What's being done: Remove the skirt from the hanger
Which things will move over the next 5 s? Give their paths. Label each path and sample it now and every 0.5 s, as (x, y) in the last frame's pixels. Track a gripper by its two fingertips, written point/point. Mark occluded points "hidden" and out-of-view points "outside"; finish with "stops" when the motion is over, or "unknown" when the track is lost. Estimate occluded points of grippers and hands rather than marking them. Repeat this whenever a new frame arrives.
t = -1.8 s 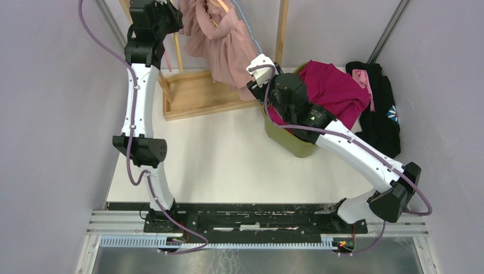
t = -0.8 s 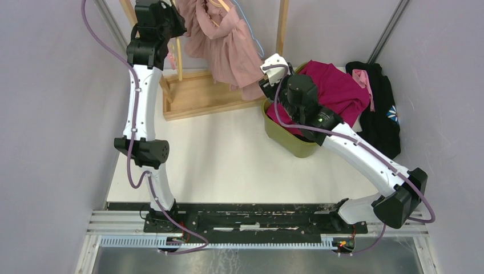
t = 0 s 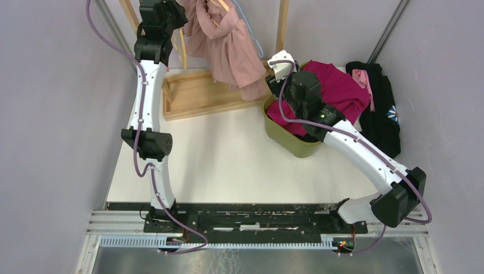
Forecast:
yellow wavy hanger: (180, 29) (185, 26) (188, 26) (183, 28) (175, 34) (190, 109) (211, 119) stops
pink hanger: (157, 26) (152, 22) (151, 21) (152, 21) (149, 26) (135, 35) (148, 27) (148, 33) (152, 31) stops
robot's left gripper: (179, 9)/(181, 8) (181, 4)/(182, 3) (185, 6)/(186, 5) (180, 9)/(186, 5) (161, 14)/(175, 7) (148, 13)/(165, 6) (172, 39)/(186, 36) (186, 96)/(200, 100) (207, 136)/(217, 145) (211, 134)/(220, 143) (211, 133)/(217, 139)
robot's right gripper: (274, 80)/(287, 72) (277, 81)/(290, 74) (280, 82)/(292, 75) (281, 83)/(294, 76) (280, 85)/(294, 78) (279, 86)/(293, 79) (278, 90)/(291, 83) (281, 87)/(295, 80) (281, 93)/(294, 86) stops

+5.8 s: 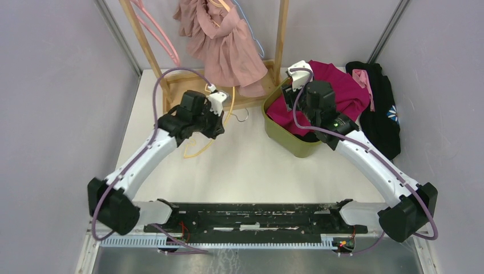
yellow wavy hanger: (214, 121) (215, 141) (216, 161) (216, 106) (217, 52) (211, 39) (204, 29) (205, 28) (208, 29) (210, 21) (211, 12)
pink ruffled garment: (223, 42) (224, 41) (224, 41) (225, 42) (225, 42) (224, 41) (223, 40) (220, 40) (218, 40) (215, 40) (213, 39)
pink hanger: (155, 29) (155, 29) (154, 29) (155, 29) (155, 29) (155, 26) (153, 22) (150, 20) (146, 18) (148, 17) (150, 16)
robot's left gripper: (223, 131)/(223, 131) (227, 142)/(227, 142) (224, 178)/(224, 178) (229, 119)/(229, 119) (234, 54)/(234, 54) (226, 42)/(226, 42) (210, 16)/(210, 16) outside (208, 19)/(208, 19) outside outside
robot's right gripper: (286, 93)/(300, 87) (287, 93)/(300, 87) (289, 93)/(302, 87) (289, 93)/(302, 86) (292, 91)/(306, 85) (292, 91)/(306, 85) (294, 90)/(308, 84) stops

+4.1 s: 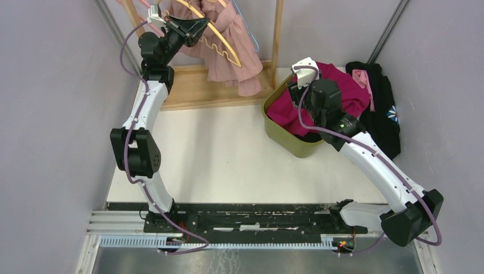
yellow wavy hanger: (208, 29) (210, 20) (211, 10) (198, 14) (198, 24) (198, 33) (192, 38) (189, 44) (190, 47) stops
pink ruffled garment: (218, 40) (215, 40) (212, 39) (212, 38) (214, 39) (215, 39) (212, 37) (208, 35) stops
pink hanger: (145, 18) (148, 17) (151, 15) (151, 20) (146, 17) (144, 16) (152, 17) (156, 19) stops
wooden hanger: (218, 4) (216, 4) (214, 4) (216, 5) (216, 5) (216, 5) (215, 5) (211, 6) (210, 7) stops
robot's left gripper: (208, 18)/(208, 18) outside outside outside (188, 6)/(188, 6) (203, 29)/(203, 29) (199, 40)/(199, 40) (201, 51)/(201, 51) (202, 55)/(202, 55) (204, 58)/(204, 58) (205, 60)/(205, 60)
robot's right gripper: (294, 89)/(308, 83) (294, 89)/(308, 83) (295, 89)/(309, 82) (295, 89)/(309, 83) (292, 90)/(305, 84) (289, 90)/(289, 90) (262, 98)/(262, 98) (239, 79)/(239, 79) (232, 93)/(232, 93) (238, 93)/(238, 93) (240, 98)/(240, 98)

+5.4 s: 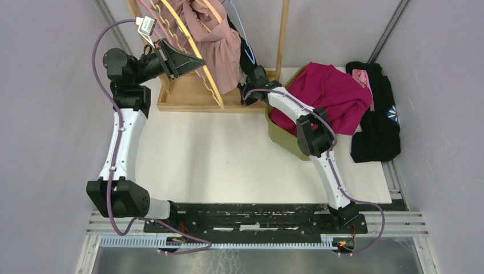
yellow wavy hanger: (191, 50) (195, 49) (199, 47) (200, 54) (197, 65) (195, 68) (194, 71) (192, 67) (190, 66) (196, 69) (196, 72)
pink ruffled garment: (207, 38) (209, 43) (212, 49) (218, 57) (215, 56) stops
blue wire hanger: (240, 30) (238, 35) (235, 39) (237, 33) (240, 42) stops
small black garment: (243, 47) (243, 51) (243, 54) (258, 68) (242, 59) (247, 59) (245, 57) (240, 55) (243, 57) (238, 52) (243, 57)
olive green bin: (308, 114) (312, 117) (316, 120) stops
robot's left gripper: (205, 61)/(205, 61) (205, 59)/(205, 59) (207, 51)/(207, 51) (206, 61)/(206, 61) (208, 75)/(208, 75) (208, 78)/(208, 78) (209, 83)/(209, 83) (211, 87)/(211, 87) (212, 90)/(212, 90) (216, 91)/(216, 91) (216, 92)/(216, 92)
robot's right gripper: (241, 104)/(241, 104) (244, 115)/(244, 115) (253, 119)/(253, 119) (269, 113)/(270, 113) (287, 117)/(292, 115) (275, 116)/(279, 113) (220, 125)/(223, 120) (209, 118)/(214, 112) (207, 118)/(211, 114) (221, 115)/(227, 108) (213, 119)/(222, 109)

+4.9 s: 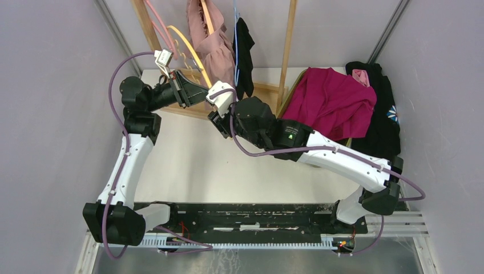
yellow wavy hanger: (197, 73) (192, 71) (187, 69) (190, 75) (230, 64) (262, 51) (267, 47) (272, 43) (266, 27) (267, 22) (273, 25)
robot's left gripper: (216, 92)/(216, 92) (214, 92)/(214, 92) (209, 106)/(211, 108) (193, 108)/(200, 110) (179, 107)/(188, 107) (180, 107)/(189, 107) (183, 107)/(191, 107) (182, 106)/(190, 105) stops
robot's right gripper: (213, 119)/(222, 109) (219, 107)/(219, 107) (216, 113)/(216, 113) (219, 112)/(219, 112) (257, 101)/(257, 101) (283, 97)/(283, 97) (302, 112)/(302, 112) (279, 107)/(279, 107) (274, 78)/(274, 78) (271, 51)/(271, 51) (276, 42)/(276, 42)

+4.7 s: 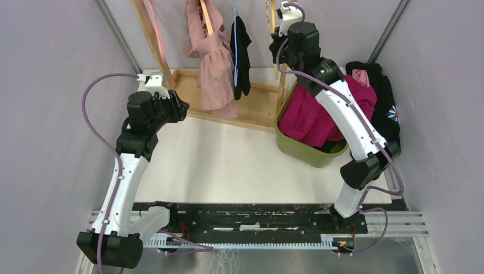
yellow wavy hanger: (273, 26) (272, 23) (275, 27) (269, 34) (271, 37) stops
pink ruffled garment: (213, 56) (213, 56) (213, 56) (213, 56) (213, 56) (213, 56) (213, 52) (210, 52) (201, 51) (196, 51) (190, 51)
blue wire hanger: (236, 42) (236, 42) (236, 42) (236, 42) (235, 42) (235, 42) (235, 42) (234, 42) (231, 42) (228, 42) (226, 42)
wooden hanger: (206, 15) (206, 15) (206, 15) (206, 15) (206, 15) (206, 15) (206, 13) (204, 13) (200, 14) (199, 13) (192, 11)
robot's left gripper: (180, 105)/(188, 105) (179, 105)/(188, 105) (178, 105)/(186, 105) (178, 105)/(187, 105) (177, 88)/(185, 88) (193, 38)/(201, 37) (212, 33)/(221, 33) (205, 23)/(217, 22) (202, 25)/(205, 25) (202, 19)/(204, 19) (193, 14)/(195, 14)
robot's right gripper: (274, 45)/(274, 45) (274, 42)/(274, 42) (273, 53)/(279, 52) (282, 61)/(299, 58) (292, 63)/(313, 57) (303, 69)/(325, 63) (302, 77)/(323, 71) (303, 78)/(324, 71) (305, 80)/(324, 74) (304, 80)/(323, 75) (303, 82)/(321, 77)

